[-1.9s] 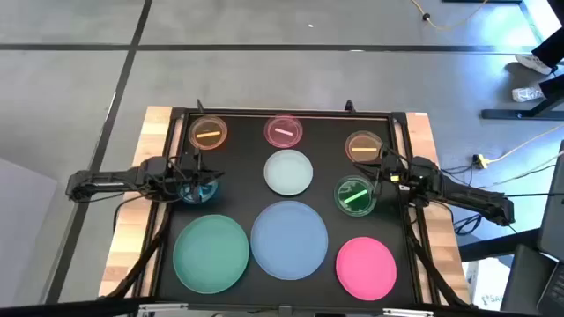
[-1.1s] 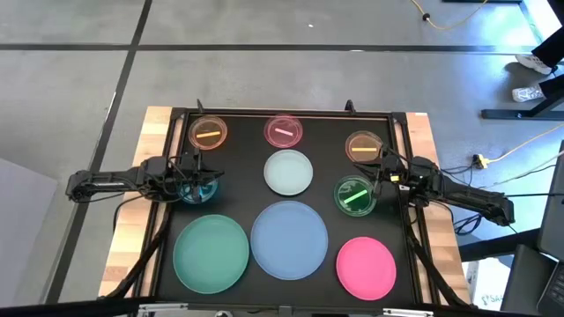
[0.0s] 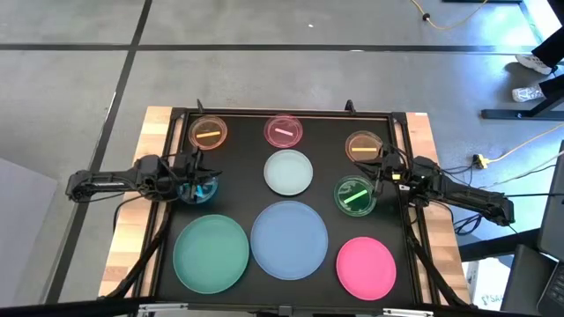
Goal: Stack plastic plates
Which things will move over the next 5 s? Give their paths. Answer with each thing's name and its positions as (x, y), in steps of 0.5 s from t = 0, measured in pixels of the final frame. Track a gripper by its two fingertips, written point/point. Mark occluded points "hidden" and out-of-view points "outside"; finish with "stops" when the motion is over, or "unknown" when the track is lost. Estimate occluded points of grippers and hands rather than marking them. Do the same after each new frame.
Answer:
large teal plate: (211, 254) (211, 254) (211, 254) (211, 254) (211, 254) (211, 254) (211, 254) (212, 254) (217, 256) (222, 257) (229, 259)
large blue plate: (289, 240) (289, 240) (289, 240) (289, 240) (289, 240) (289, 240) (289, 240) (290, 239) (296, 237) (301, 234) (306, 232)
left gripper: (223, 172)/(223, 173) (226, 174)/(226, 176) (238, 183)/(238, 185) (250, 191)/(250, 193) (260, 197)/(260, 201) (255, 197)/(255, 210) (237, 213)/(232, 225) (228, 217)/(220, 228) (226, 219)/(221, 227) stops

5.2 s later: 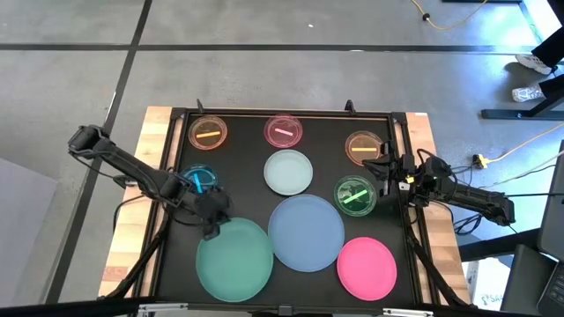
large teal plate: (234, 260) (278, 230) (304, 223) (291, 240) (276, 247) stops
large blue plate: (306, 232) (306, 232) (306, 232) (295, 240) (280, 248) stops
left gripper: (230, 219)/(228, 221) (261, 194)/(260, 196) (283, 191)/(283, 193) (278, 205)/(277, 206) (267, 209)/(266, 212) (268, 207)/(268, 214) (271, 216)/(271, 225) (273, 225)/(273, 236) stops
right gripper: (361, 162)/(362, 160) (361, 162)/(362, 160) (361, 159)/(362, 158) (361, 159)/(362, 158) (361, 159)/(362, 158) (359, 165)/(360, 163) (348, 192)/(348, 189) (337, 220)/(336, 216) (347, 236)/(343, 227) (356, 245)/(351, 235) (359, 249)/(355, 242)

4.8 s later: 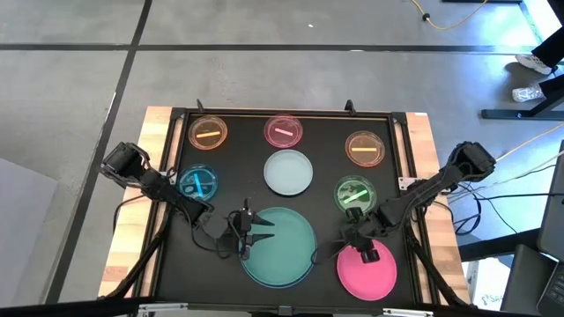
bright pink plate: (366, 269) (365, 274) (352, 269) (322, 247) (292, 232) (283, 237) (281, 243) stops
left gripper: (275, 225)/(275, 235) (275, 225)/(275, 235) (275, 221)/(275, 231) (264, 219)/(264, 230) (257, 216)/(259, 226) (256, 215)/(258, 225) (256, 215)/(257, 225) (257, 216)/(258, 226) (259, 217)/(260, 228) stops
right gripper: (360, 249)/(354, 240) (358, 248)/(356, 246) (347, 240)/(345, 238) (324, 217)/(323, 215) (298, 205)/(297, 203) (288, 211)/(287, 208) (286, 213)/(286, 207) (290, 206)/(289, 197) (292, 201)/(292, 195) (295, 196)/(294, 194) (301, 194)/(300, 193)

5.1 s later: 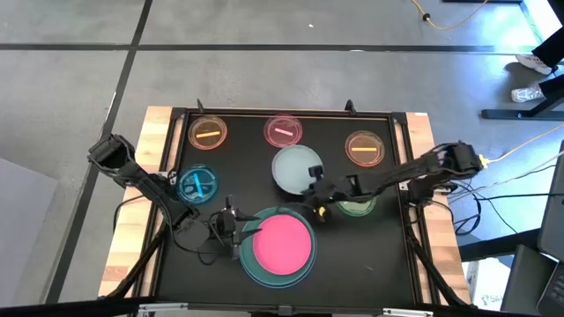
pale blue-white plate: (297, 169) (286, 226) (285, 233) (283, 240) stops
small translucent green plate: (355, 195) (355, 195) (355, 195) (355, 195) (355, 195) (355, 195) (355, 195) (356, 188) (342, 186) (321, 192) (299, 219)
right gripper: (302, 194)/(301, 192) (304, 246)/(303, 243) (306, 245)/(303, 239) (307, 244)/(302, 235) (322, 232)/(320, 222) (346, 212)/(350, 203) (347, 205)/(350, 199) (348, 200)/(350, 197) (340, 202)/(341, 200) (326, 210)/(327, 208) (314, 233)/(314, 231)

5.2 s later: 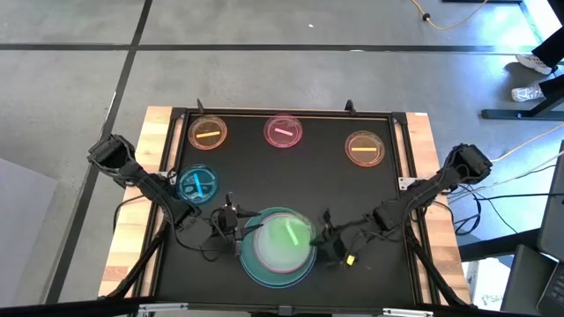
small translucent orange plate: (364, 149) (364, 149) (364, 149) (364, 149) (364, 149) (364, 149) (364, 149) (364, 147) (358, 147) (337, 159) (309, 184)
right gripper: (310, 245)/(309, 242) (309, 248)/(307, 243) (308, 252)/(304, 244) (321, 229)/(318, 219) (338, 188)/(340, 178) (351, 166)/(355, 157) (357, 163)/(360, 154) (358, 161)/(360, 155) (354, 161)/(355, 158) (336, 175)/(337, 173) (314, 201)/(314, 198)

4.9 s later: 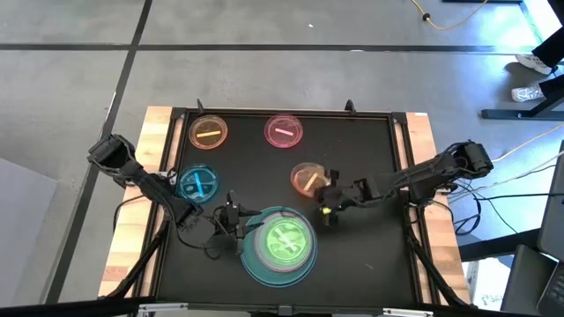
small translucent orange plate: (311, 180) (302, 203) (293, 226) (287, 240) stops
small translucent blue plate: (197, 184) (197, 184) (197, 184) (197, 184) (197, 184) (198, 183) (201, 182) (203, 181) (216, 182) (256, 203) (279, 228)
left gripper: (262, 212)/(264, 223) (262, 212)/(264, 223) (262, 212)/(264, 223) (262, 212)/(264, 223) (256, 206)/(260, 217) (237, 200)/(243, 209) (225, 195)/(230, 201) (214, 189)/(217, 192) (213, 188)/(215, 190) (254, 215)/(255, 217) (271, 243)/(270, 245)
right gripper: (315, 196)/(315, 194) (311, 219)/(310, 215) (307, 241)/(304, 236) (309, 249)/(305, 239) (323, 223)/(320, 213) (331, 212)/(329, 201) (331, 208)/(330, 197) (331, 204)/(331, 193) stops

